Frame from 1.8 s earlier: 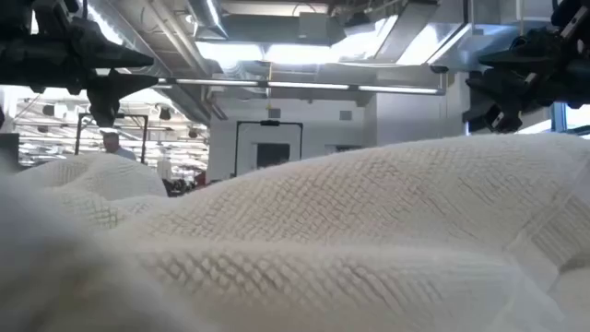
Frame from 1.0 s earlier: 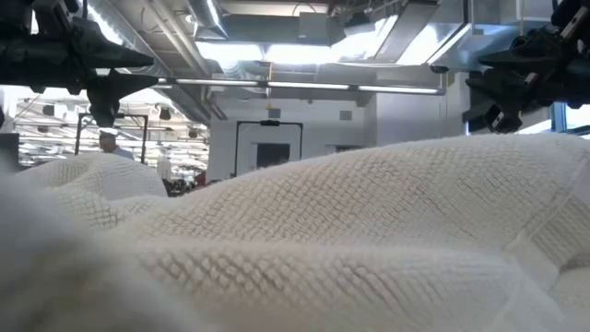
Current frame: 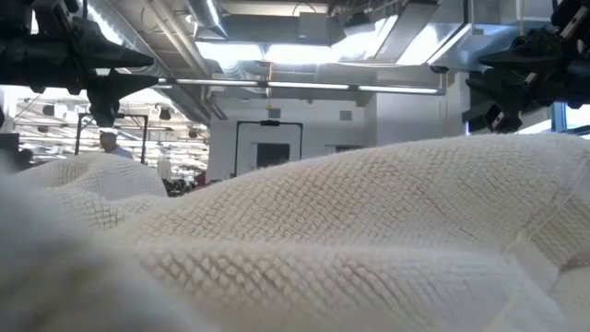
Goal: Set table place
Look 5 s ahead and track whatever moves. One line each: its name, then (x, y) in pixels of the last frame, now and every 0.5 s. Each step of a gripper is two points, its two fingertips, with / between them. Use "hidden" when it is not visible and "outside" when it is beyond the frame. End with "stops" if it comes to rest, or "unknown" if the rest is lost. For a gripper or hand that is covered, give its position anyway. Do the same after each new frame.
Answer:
robot's left gripper: (158, 80)/(154, 64) (158, 80)/(154, 64) (158, 80)/(154, 64) (161, 72)/(160, 56) outside (214, 4)/outside (253, 66)/(261, 54) (255, 95)/(266, 85) (253, 172)/(264, 169) (252, 191)/(264, 190) (252, 204)/(264, 203)
robot's right gripper: (478, 61)/(467, 80) (476, 51)/(466, 73) (454, 69)/(451, 88) (451, 71)/(449, 88) (476, 25)/(469, 42) outside outside outside outside stops

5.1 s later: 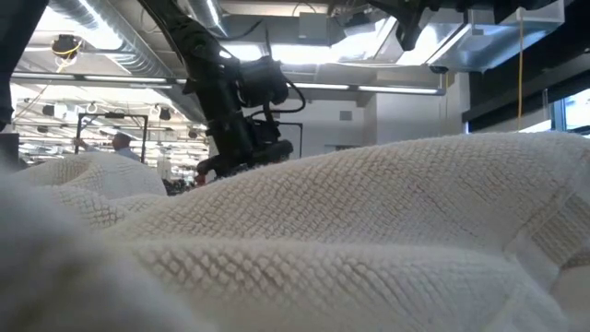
black plate: hidden hidden (221, 187) (253, 155) (272, 148) hidden hidden hidden hidden hidden hidden
robot's left gripper: (253, 207)/(266, 207) (258, 208)/(260, 208) (263, 181)/(263, 181) (269, 138)/(269, 138) (292, 140)/(292, 140) (306, 214)/(306, 215) (320, 215)/(323, 216) (346, 191)/(358, 188) (360, 114)/(369, 109) (326, 104)/(336, 99) (328, 109)/(337, 105)
robot's right gripper: outside outside outside outside outside/(365, 2) outside/(366, 7) outside/(368, 19) outside/(368, 19) outside/(371, 13) (432, 60)/(426, 88) (446, 100)/(431, 113)

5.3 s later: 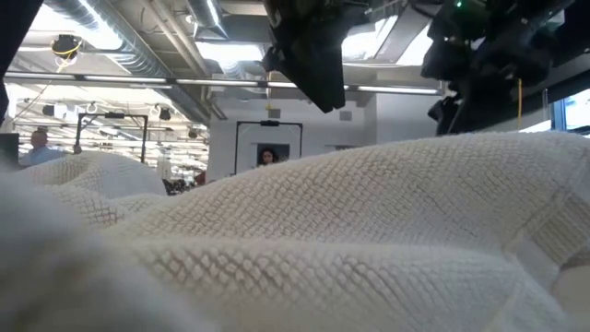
pink bowl: hidden hidden hidden (410, 141) (390, 76) (364, 74) (336, 101) (314, 111) (309, 158) (302, 170) (295, 174)
robot's left gripper: (329, 111)/(338, 107) (330, 111)/(339, 107) (330, 111)/(339, 108) (328, 103)/(334, 101) (288, 32)/(295, 27) outside outside (253, 0)/outside (247, 4)/(253, 1) stops
robot's right gripper: (447, 138)/(433, 148) (447, 184)/(434, 188) (439, 194)/(437, 195) (412, 132)/(412, 132) (386, 57)/(386, 57) (364, 53)/(364, 53) (374, 94)/(374, 94) (341, 97)/(341, 97) (333, 157)/(333, 157) (319, 154)/(319, 154) (315, 161)/(315, 161)

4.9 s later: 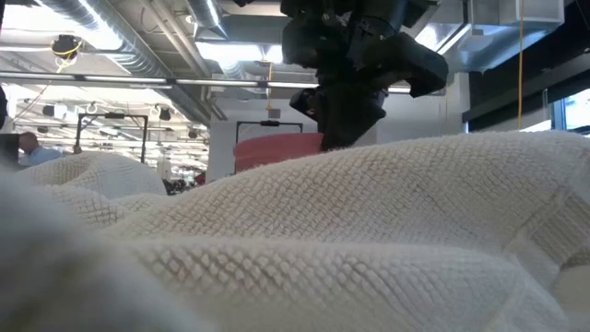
pink bowl: (296, 172) (294, 182) stops
robot's left gripper: (244, 6)/(250, 4) (243, 7)/(249, 4) (243, 7)/(249, 4) (243, 7)/(249, 4) (243, 7)/(249, 4) (243, 7)/(249, 4) (215, 14)/(222, 10) (177, 24)/(184, 20) (77, 99)/(85, 97) (26, 141)/(33, 139) outside/(0, 108)
robot's right gripper: (320, 163)/(320, 163) (315, 179)/(315, 179) (316, 180)/(314, 179) (316, 180)/(309, 179) (330, 183)/(319, 184) (335, 117)/(323, 125) (358, 20)/(351, 38) outside/(371, 18) outside/(357, 2) outside/(359, 3) outside/(359, 4)

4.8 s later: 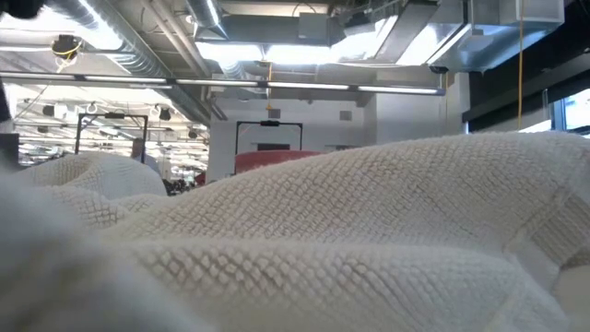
robot's left gripper: outside/(8, 119) (14, 137)/(19, 131) (7, 183)/(8, 181) outside (0, 204)/outside (20, 204)/(14, 203) (25, 199)/(20, 198) (28, 215)/(24, 213) (36, 221)/(30, 221) (52, 224)/(52, 223) (95, 203)/(96, 203)
robot's right gripper: outside/(359, 4) outside/(359, 4) outside outside outside outside stops

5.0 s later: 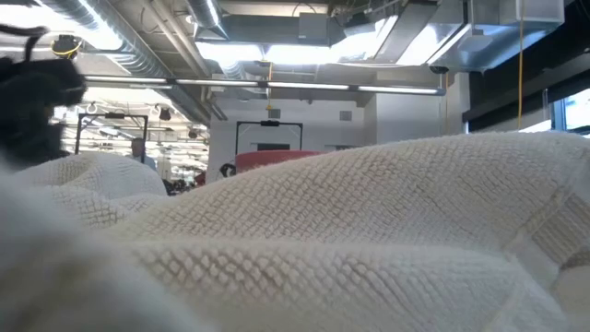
pink bowl: (293, 186) (293, 186) (293, 186) (285, 184) (280, 182) (281, 181) (292, 184) stops
gray utensil: hidden (129, 136) (150, 152) hidden hidden hidden hidden hidden hidden hidden hidden
robot's left gripper: (95, 203)/(96, 203) (152, 145)/(154, 145) (186, 156)/(188, 156) (190, 195)/(192, 195) (191, 209)/(194, 209) (188, 208)/(203, 208) (207, 164)/(219, 162) (214, 98)/(222, 94) (204, 51)/(208, 48) (204, 54)/(205, 53) (186, 70)/(190, 67)

